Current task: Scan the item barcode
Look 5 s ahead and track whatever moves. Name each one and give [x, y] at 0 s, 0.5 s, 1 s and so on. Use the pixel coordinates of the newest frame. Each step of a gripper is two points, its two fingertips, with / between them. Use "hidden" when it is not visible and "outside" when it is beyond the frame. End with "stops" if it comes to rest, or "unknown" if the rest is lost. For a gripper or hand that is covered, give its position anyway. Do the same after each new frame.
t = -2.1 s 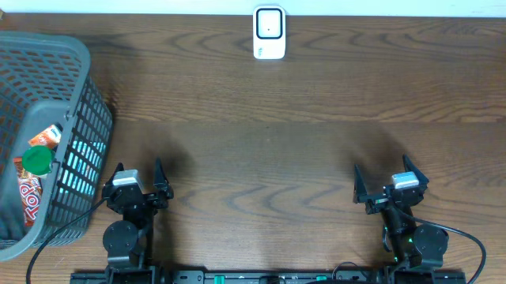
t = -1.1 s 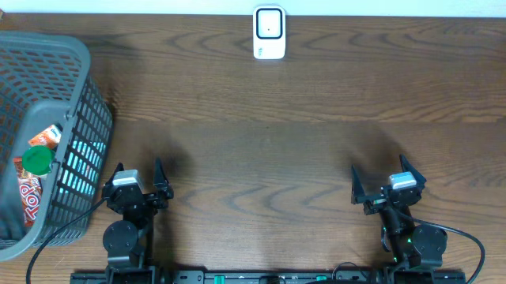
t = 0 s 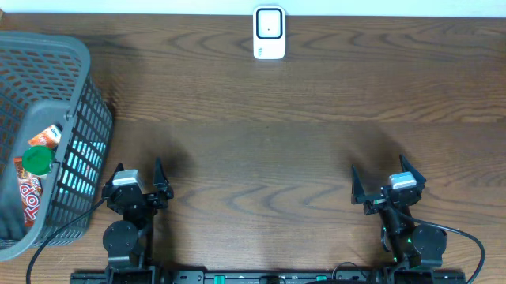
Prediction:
robot's left gripper: [123, 165]/[158, 160] [123, 165]/[158, 160] [138, 161]/[172, 161] [156, 142]/[188, 150] [179, 100]/[212, 119] [175, 53]/[205, 79] outside outside [21, 178]/[48, 144] [41, 175]/[68, 145] [39, 178]/[66, 148]

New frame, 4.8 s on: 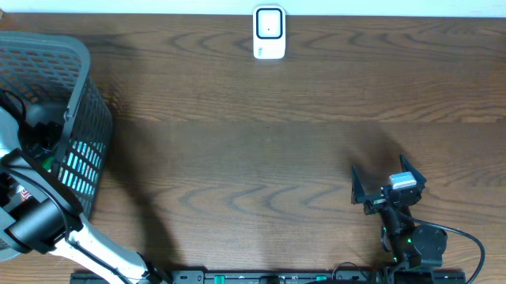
white jar with green lid: [39, 161] [39, 161] [89, 130] [151, 91] [223, 94] [250, 129] [259, 130] stops
robot's left gripper: [43, 177]/[70, 147] [41, 178]/[65, 153] [26, 168]/[49, 146] [48, 57]/[79, 38] [221, 93]/[250, 96] [249, 126]/[268, 142] [245, 126]/[267, 147] [234, 61]/[267, 92] outside/[8, 90] [17, 155]/[48, 124] [29, 154]/[61, 130]

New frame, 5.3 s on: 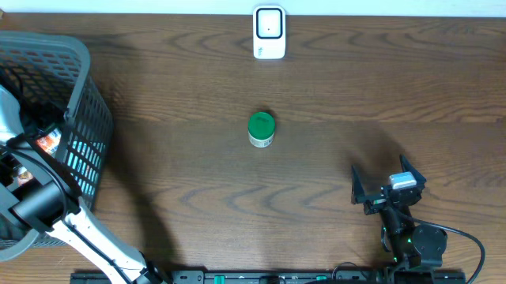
small orange packet: [47, 141] [48, 142] [83, 109] [127, 68] [172, 43] [222, 82] [273, 122] [303, 145] stops
robot's left gripper: [32, 153]/[62, 129] [42, 154]/[66, 137] [17, 142]/[43, 125] outside/[35, 49] [207, 62]/[240, 65] [283, 106]/[309, 115] [290, 139]/[312, 148] [288, 113]/[321, 126] [93, 37]/[153, 34] outside/[30, 113] outside/[39, 141]

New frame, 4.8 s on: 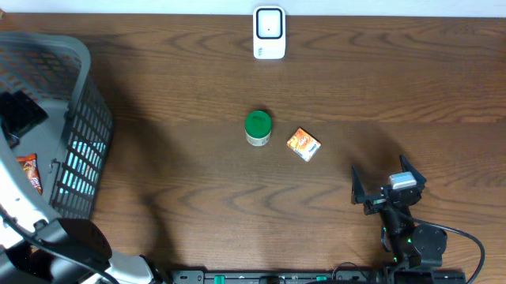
red candy bar: [29, 190] [29, 190] [29, 190] hidden hidden [28, 193] [28, 193] [28, 193] [28, 193] [29, 190] [7, 173]
robot's left gripper: outside/[33, 126] outside/[27, 171] outside/[36, 177] [17, 210]/[49, 185] [34, 205]/[40, 200] outside [0, 192]/[33, 168] [10, 203]/[46, 179] [20, 210]/[53, 188] [37, 198]/[44, 192] outside

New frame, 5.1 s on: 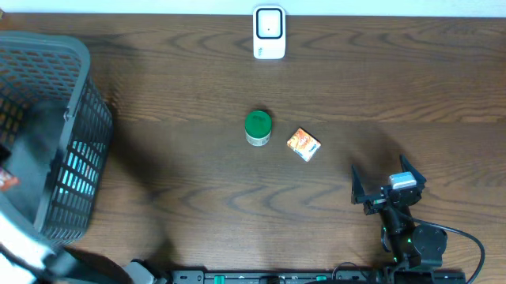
red candy bar: [2, 170] hidden hidden [222, 121] [223, 127] stops
light teal pouch: [79, 166] [79, 166] [79, 166] [79, 166] [79, 166] [79, 166] [79, 166] [79, 166] [79, 166] [80, 167] [57, 163]
robot's left gripper: outside [58, 66]/[60, 65] [197, 97]/[198, 96] [223, 128]/[224, 128] [213, 134]/[225, 131] [184, 95]/[217, 88] [15, 118]/[40, 83] [33, 157]/[47, 124] [77, 164]/[90, 136] [83, 174]/[89, 164] [57, 166]/[58, 165]

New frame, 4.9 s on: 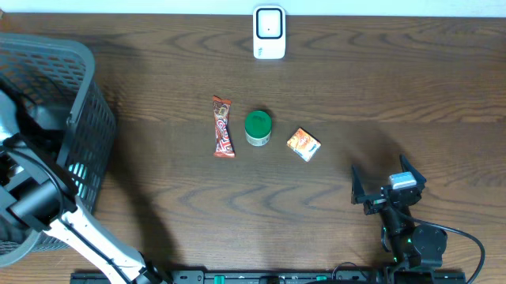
light teal pouch: [66, 166] [23, 150] [28, 68] [120, 62] [181, 60] [195, 64] [195, 66] [197, 69] hidden [206, 20] [231, 25]
robot's left gripper: [68, 174]/[69, 173] [18, 131]/[19, 129] [25, 62]/[26, 60] [153, 55]/[154, 56] [174, 67]/[174, 68] [185, 70]/[185, 71] [185, 70]/[186, 72] [191, 61]/[192, 61] [201, 35]/[203, 35] [217, 30]/[219, 30] [256, 29]/[257, 30]

